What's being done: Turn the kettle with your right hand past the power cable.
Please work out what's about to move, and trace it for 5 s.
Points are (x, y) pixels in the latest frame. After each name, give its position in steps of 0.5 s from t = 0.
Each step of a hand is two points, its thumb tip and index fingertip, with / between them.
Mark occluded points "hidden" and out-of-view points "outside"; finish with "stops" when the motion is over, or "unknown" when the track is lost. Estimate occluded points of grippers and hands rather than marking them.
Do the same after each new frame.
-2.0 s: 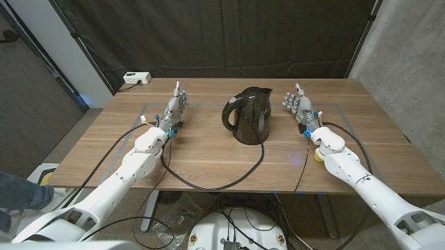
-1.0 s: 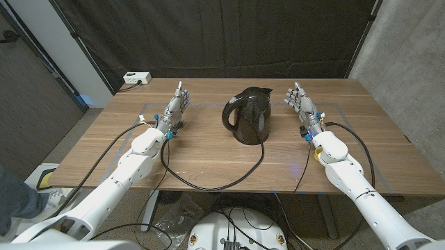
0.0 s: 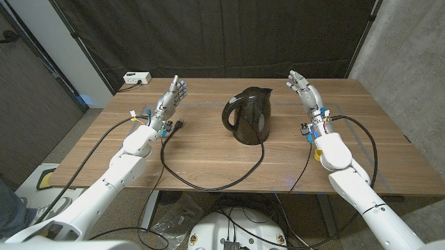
left robot hand: (177, 76)/(183, 82) (175, 78)/(181, 84) (172, 81)/(179, 85) (173, 82)/(180, 87) (174, 84)/(181, 90) (174, 88)/(181, 93) (174, 90)/(180, 96) (174, 92)/(180, 98) (173, 93)/(179, 99) stops
right robot hand: (292, 72)/(289, 76) (279, 72)/(282, 66) (266, 72)/(275, 56) (257, 72)/(269, 48) (251, 74)/(261, 46) (246, 78)/(252, 49) (241, 86)/(245, 57) (240, 94)/(241, 65) (243, 101)/(242, 74) (245, 105)/(243, 78) (245, 108)/(242, 81)

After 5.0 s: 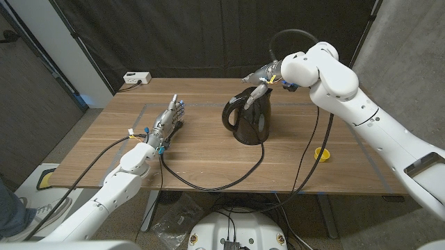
black electric kettle: (249, 115) (249, 115) (249, 115) (249, 116) (248, 117) (248, 117) (248, 117) (251, 116) (255, 115) (259, 114) (263, 113)
right robot hand: (245, 108)/(242, 81) (243, 109)/(240, 81) (243, 111)/(239, 84) (242, 115)/(239, 88) (243, 117)/(238, 90) (242, 117)/(238, 91) (241, 116)/(238, 91) (241, 114)/(242, 90) (244, 111)/(249, 88) (246, 108)/(254, 85) (248, 104)/(260, 84)

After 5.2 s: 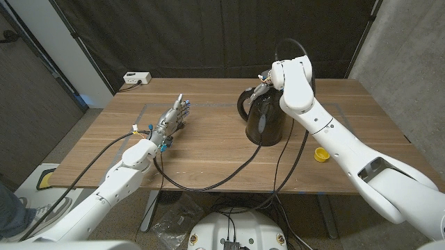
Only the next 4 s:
right robot hand: (249, 102)/(263, 83) (252, 99)/(268, 83) (256, 99)/(275, 84) (257, 100)/(277, 85) (254, 99)/(276, 84) (250, 96)/(272, 81) (245, 92)/(268, 77) (241, 84)/(264, 71) (238, 81)/(261, 67)

